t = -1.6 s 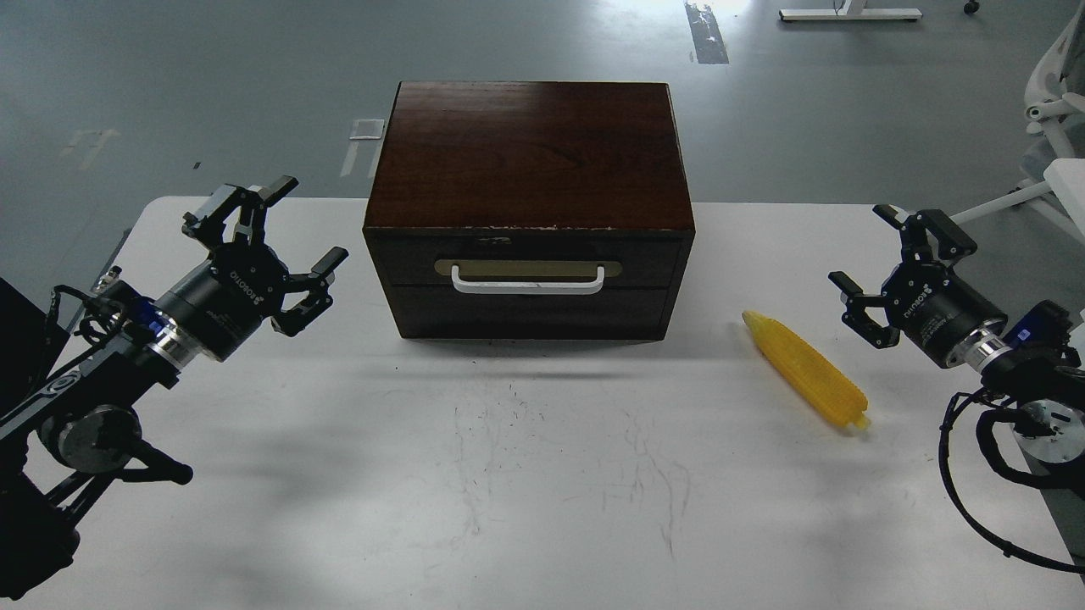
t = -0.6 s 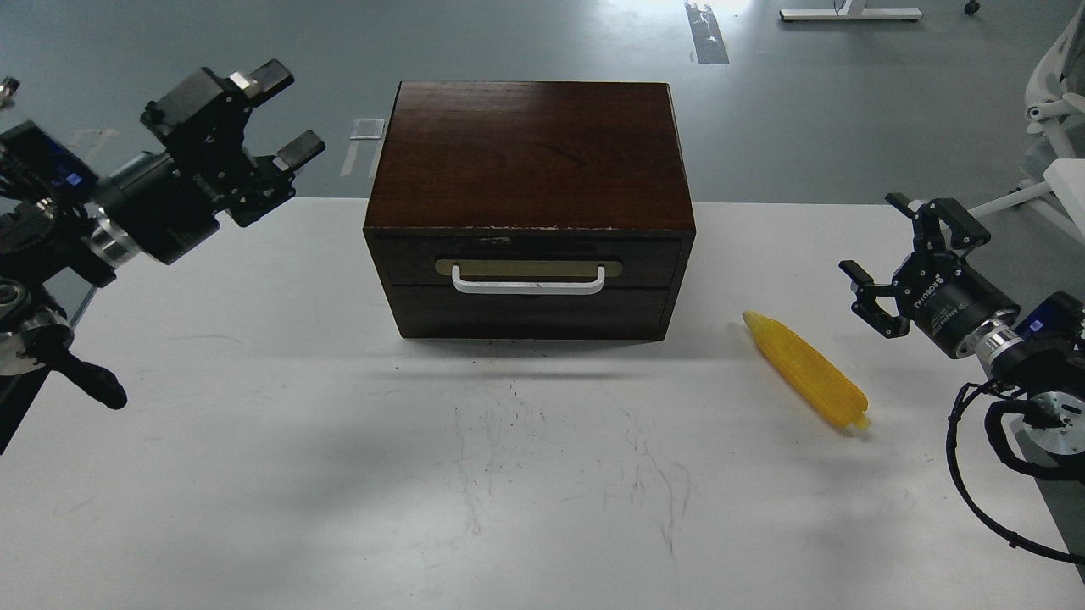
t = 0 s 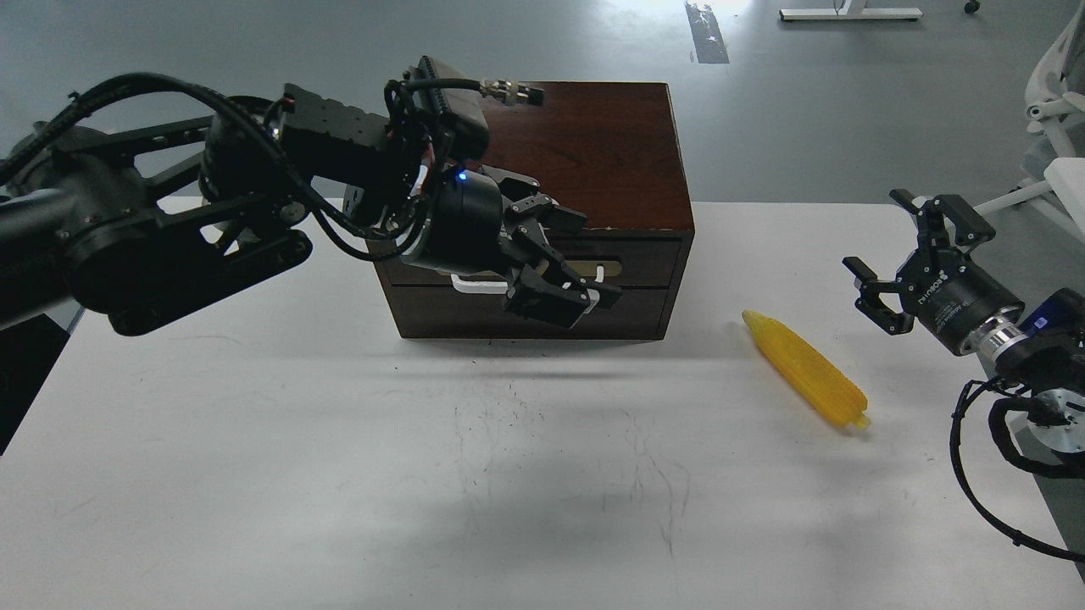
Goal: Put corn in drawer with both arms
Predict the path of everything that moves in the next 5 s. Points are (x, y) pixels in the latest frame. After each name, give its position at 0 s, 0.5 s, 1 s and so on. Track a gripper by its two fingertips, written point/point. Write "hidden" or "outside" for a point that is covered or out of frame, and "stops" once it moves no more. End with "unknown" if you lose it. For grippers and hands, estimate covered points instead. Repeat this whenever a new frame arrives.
wooden drawer with white handle: (529, 217) (529, 217) (529, 217) (529, 217) (530, 224) (531, 233) (529, 268) stops
robot's left gripper: (619, 292)/(586, 227) (603, 345)/(585, 270) (578, 344)/(561, 273) (569, 344)/(551, 275) (561, 346)/(542, 277) (564, 382)/(549, 312) (552, 449)/(546, 371) (530, 460)/(533, 378) (541, 424)/(548, 340) (603, 382)/(584, 301) (459, 33)/(477, 116)
robot's right gripper: (895, 195)/(849, 257) (905, 192)/(858, 254) (906, 192)/(859, 254) (910, 192)/(862, 254) (910, 193)/(862, 255) (913, 193)/(866, 255) (913, 194)/(866, 256) (921, 195)/(873, 257) (924, 192)/(876, 254) (945, 188)/(896, 251) (898, 177)/(890, 239)

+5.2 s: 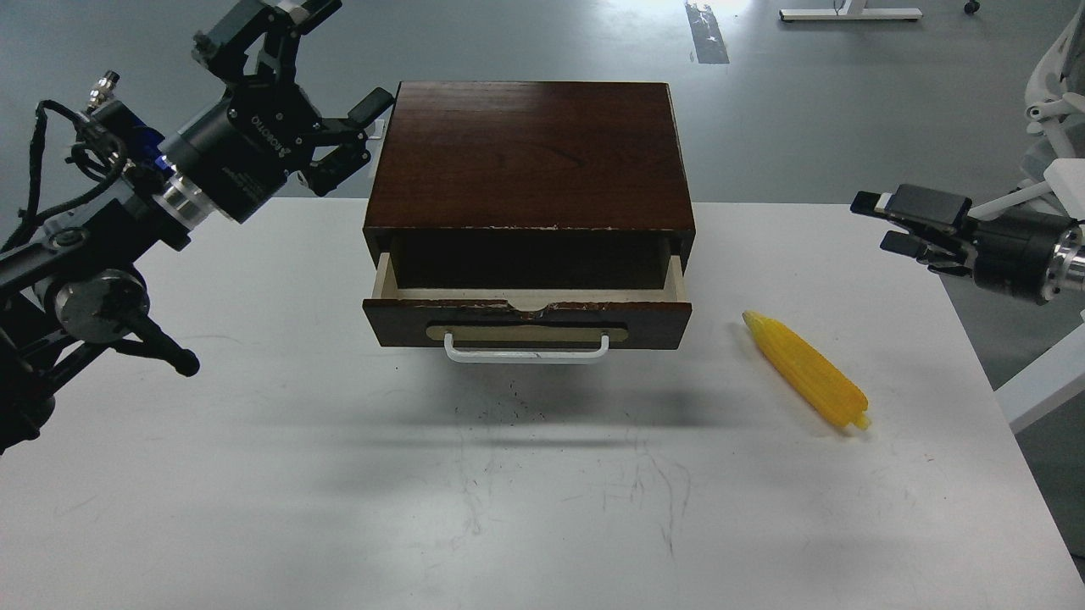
yellow corn cob: (807, 369) (808, 369) (808, 368) (811, 324) (745, 183) (603, 168) (524, 231) (529, 254) (536, 263) (543, 269) (552, 278)
robot's left gripper: outside/(383, 78) (291, 31)/(349, 113) (292, 37)/(349, 118) (292, 38)/(350, 119) (287, 31)/(346, 113) (278, 21)/(340, 103) (275, 19)/(337, 102) (276, 19)/(338, 102) (276, 20)/(338, 103) (276, 19)/(338, 103) (270, 12)/(334, 96)
robot's right gripper: (859, 199)/(882, 238) (824, 342)/(875, 332) (792, 374)/(832, 360) (814, 375)/(814, 375) (789, 154)/(790, 153) (603, 177)/(604, 176) (546, 243)/(546, 241) (559, 272)/(561, 252) (561, 290)/(566, 249) (559, 297)/(564, 249) (553, 275)/(561, 224)

